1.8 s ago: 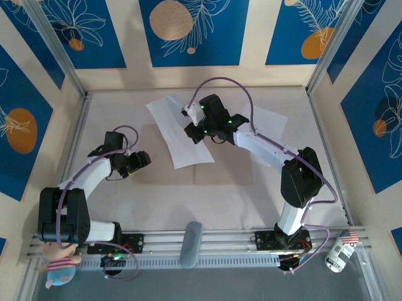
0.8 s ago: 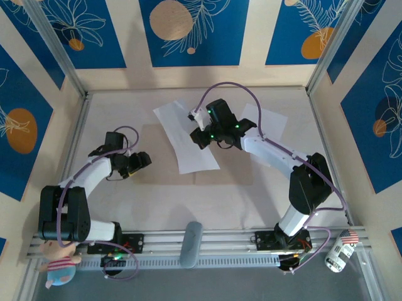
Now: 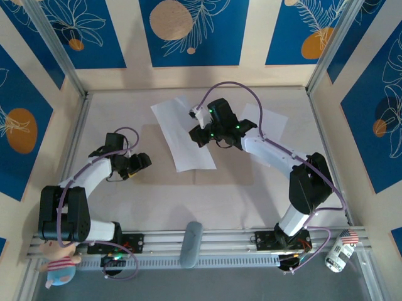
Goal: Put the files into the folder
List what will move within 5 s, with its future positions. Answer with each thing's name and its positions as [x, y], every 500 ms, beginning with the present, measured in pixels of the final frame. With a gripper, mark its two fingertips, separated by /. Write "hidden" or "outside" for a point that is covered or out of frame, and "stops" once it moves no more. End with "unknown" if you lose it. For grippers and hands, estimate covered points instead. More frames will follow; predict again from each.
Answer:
white paper sheet: [183, 135] [185, 136] [185, 137] [182, 136] [179, 135] [177, 136] [177, 138] [177, 140] [177, 143] [178, 147] [177, 148]
robot's right gripper: [190, 134]/[191, 133] [190, 136]/[190, 136] [190, 134]/[190, 134] [187, 135]/[187, 134] [184, 133]/[185, 132] [182, 132]/[182, 132] [181, 135]/[181, 135] [182, 136]/[182, 136] [183, 139]/[183, 139] [184, 140]/[188, 140] [184, 131]/[189, 132]

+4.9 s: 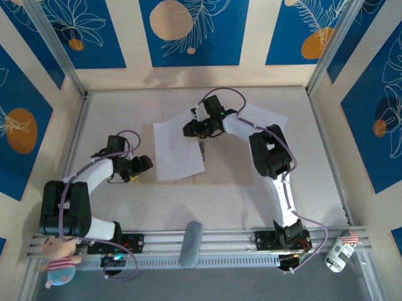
robot's right gripper: [184, 135]/[189, 136] [182, 128]/[188, 129] [183, 127]/[185, 128] [181, 131]/[182, 131] [187, 129]/[188, 129] [189, 128]/[189, 128] [186, 132]/[186, 132] [186, 127]/[186, 128] [187, 129]/[187, 129] [184, 130]/[184, 131] [182, 127]/[183, 127]

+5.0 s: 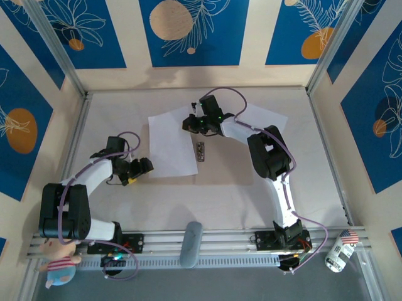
white paper sheet: [171, 144] [170, 147] [169, 147] [169, 147] [168, 148] [167, 149] [166, 150] stops
robot's right gripper: [182, 127]/[183, 127] [181, 128]/[182, 128] [180, 130]/[180, 131] [180, 132]/[180, 132] [183, 128]/[183, 128] [179, 134]/[179, 134] [179, 136]/[179, 136] [177, 137]/[177, 137] [173, 137]/[173, 137] [173, 134]/[174, 134] [174, 132]/[174, 132]

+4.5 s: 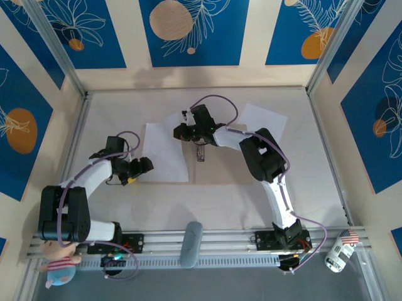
robot's left gripper: [136, 178]/[151, 169] [136, 178]/[151, 169] [136, 178]/[151, 169] [136, 178]/[151, 169] [131, 169]/[149, 161] [151, 151]/[170, 150] [162, 149]/[178, 151] [162, 151]/[177, 154] stops
robot's right gripper: [173, 134]/[174, 134] [174, 132]/[174, 132] [178, 139]/[178, 139] [177, 139]/[178, 139] [176, 123]/[183, 124] [207, 135]/[216, 137] [218, 155]/[227, 157] [220, 160]/[228, 163] stops

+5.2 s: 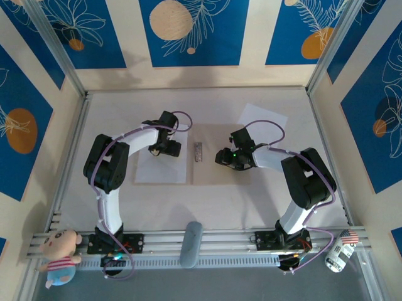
robot's left gripper: [158, 149]/[174, 153] [159, 147]/[175, 153] [162, 152]/[180, 159] [162, 155]/[179, 162] [160, 152]/[176, 160] [162, 154]/[177, 162] [160, 153]/[175, 162] [161, 154]/[177, 163] [164, 143]/[182, 148] [170, 149]/[188, 149] [205, 146]/[221, 147]
robot's right gripper: [217, 161]/[226, 164] [217, 161]/[225, 164] [217, 162]/[225, 164] [217, 162]/[225, 165] [217, 162]/[225, 164] [217, 162]/[225, 164] [217, 162]/[225, 165] [217, 162]/[225, 165] [216, 161]/[225, 164] [222, 143]/[231, 146] [253, 135]/[262, 141]

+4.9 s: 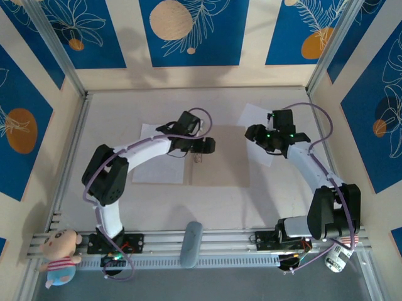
robot's left gripper: [196, 148]/[213, 148] [219, 152]/[235, 154] [213, 151]/[228, 153] [193, 156]/[206, 156] [192, 158]/[198, 159] stops
robot's right gripper: [248, 134]/[257, 140] [263, 139]/[272, 146] [247, 143]/[255, 149] [235, 150]/[242, 155] [236, 154]/[242, 157] [237, 157]/[243, 160] stops

